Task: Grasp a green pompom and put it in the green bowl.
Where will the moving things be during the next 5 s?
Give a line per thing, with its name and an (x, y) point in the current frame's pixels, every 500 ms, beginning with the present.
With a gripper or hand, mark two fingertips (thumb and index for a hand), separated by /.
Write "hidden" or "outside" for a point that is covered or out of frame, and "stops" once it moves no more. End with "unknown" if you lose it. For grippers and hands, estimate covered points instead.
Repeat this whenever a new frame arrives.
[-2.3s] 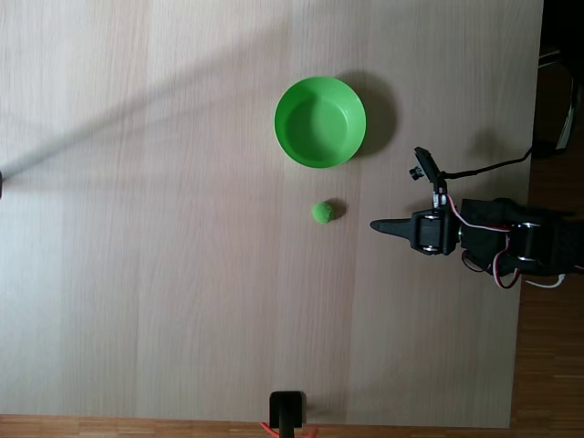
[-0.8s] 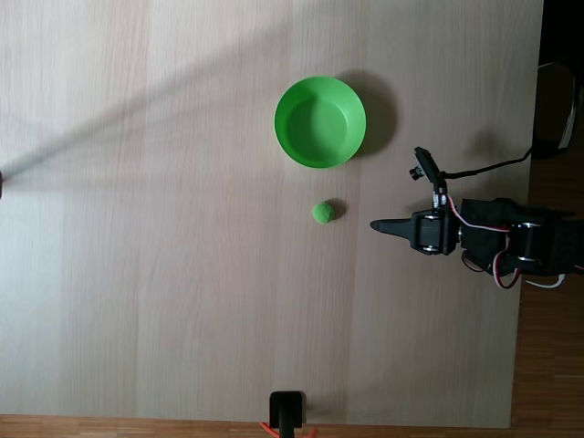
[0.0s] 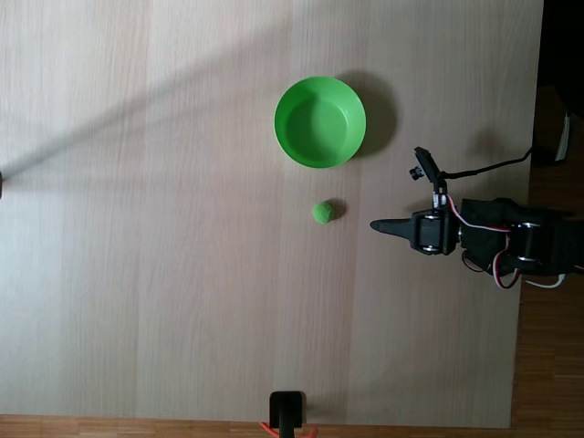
gripper: (372, 221)/(372, 221) (373, 221)/(373, 221) (368, 220)/(368, 220) (345, 204)/(345, 204) (340, 201)/(323, 199) (342, 215)/(311, 214) (337, 209)/(306, 207) (338, 214)/(308, 213) (337, 216)/(308, 215) (337, 216)/(315, 215) (339, 208)/(316, 207)

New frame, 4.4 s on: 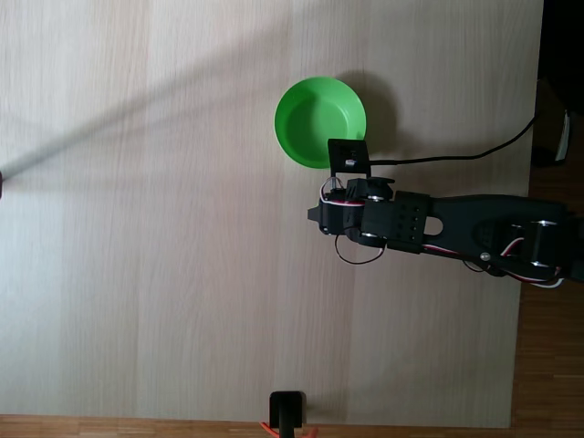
gripper: (337, 216)/(314, 215) (338, 209)/(316, 208) (339, 208)/(317, 207) (336, 207)/(325, 207) (338, 178)/(327, 176) (355, 126)/(343, 121) (357, 125)/(314, 110) (365, 187)/(360, 187) (392, 234)/(392, 234) (385, 233)/(385, 233) (383, 233)/(383, 233)

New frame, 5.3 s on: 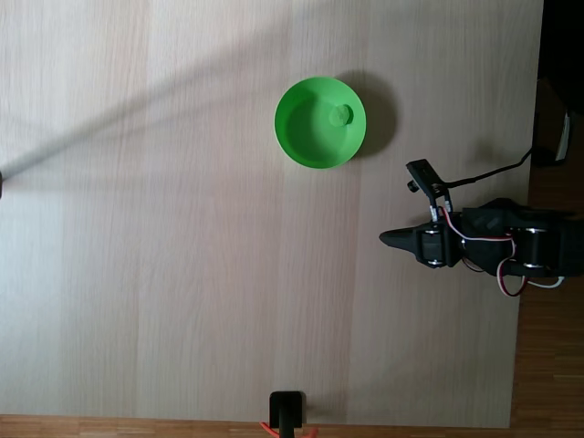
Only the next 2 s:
human hand: outside outside outside (567, 39)/(562, 23) (549, 45)/(543, 26)

